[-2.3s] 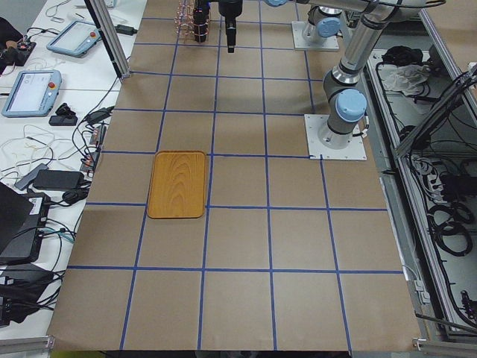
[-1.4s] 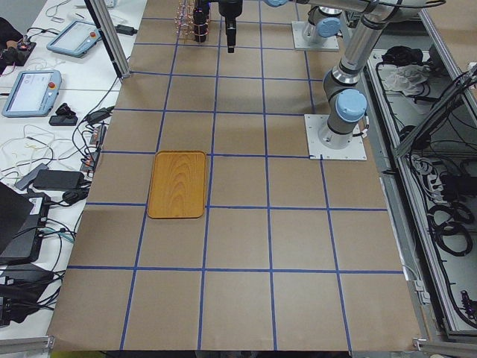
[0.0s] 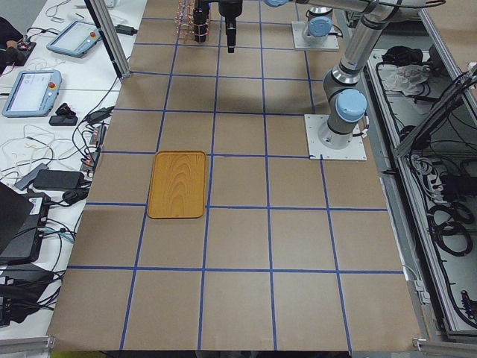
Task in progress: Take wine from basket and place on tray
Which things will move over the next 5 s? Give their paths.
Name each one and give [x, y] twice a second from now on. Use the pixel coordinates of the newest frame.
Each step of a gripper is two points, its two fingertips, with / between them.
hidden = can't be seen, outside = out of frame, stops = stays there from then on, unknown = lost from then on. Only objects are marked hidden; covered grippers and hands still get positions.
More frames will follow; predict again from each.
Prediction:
dark wine bottle: [202, 16] [202, 16] [202, 16] [202, 16] [202, 16] [202, 12] [203, 6] [205, 5] [215, 22] [225, 39] [228, 51]
robot's right gripper: outside outside outside outside outside outside outside outside outside [225, 17]/[226, 13] [230, 38]/[231, 34]

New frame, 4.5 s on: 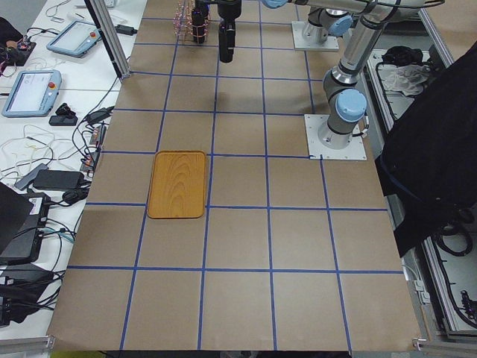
dark wine bottle: [226, 40] [228, 52] [230, 64] [230, 71] [228, 73] [225, 74] [224, 75] stops
robot's left gripper: [231, 54]/[230, 38] [230, 61]/[228, 44] [231, 62]/[229, 45] [231, 63]/[230, 46] [231, 62]/[230, 45] [231, 61]/[229, 44] [224, 51]/[224, 37] [221, 57]/[223, 44] [223, 62]/[225, 50] [225, 61]/[226, 55] [222, 60]/[222, 55]
robot's right gripper: [225, 19]/[226, 15] [230, 39]/[232, 35] [231, 47]/[233, 42] [229, 52]/[231, 48] [222, 49]/[226, 41] [218, 11]/[220, 3] outside outside outside stops

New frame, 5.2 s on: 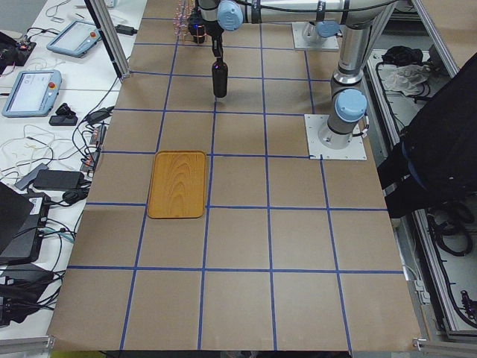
dark wine bottle: [220, 76] [208, 104] [197, 133] [188, 153] [183, 165] [181, 168] [176, 169] stops
robot's left gripper: [220, 63]/[220, 58] [212, 87]/[213, 81] [196, 123]/[199, 117] [184, 140]/[187, 133] [185, 152]/[187, 145] [183, 156]/[185, 149] [180, 159]/[185, 143] [181, 149]/[187, 129] [195, 111]/[197, 92] [205, 68]/[204, 51] [220, 59]/[220, 43]

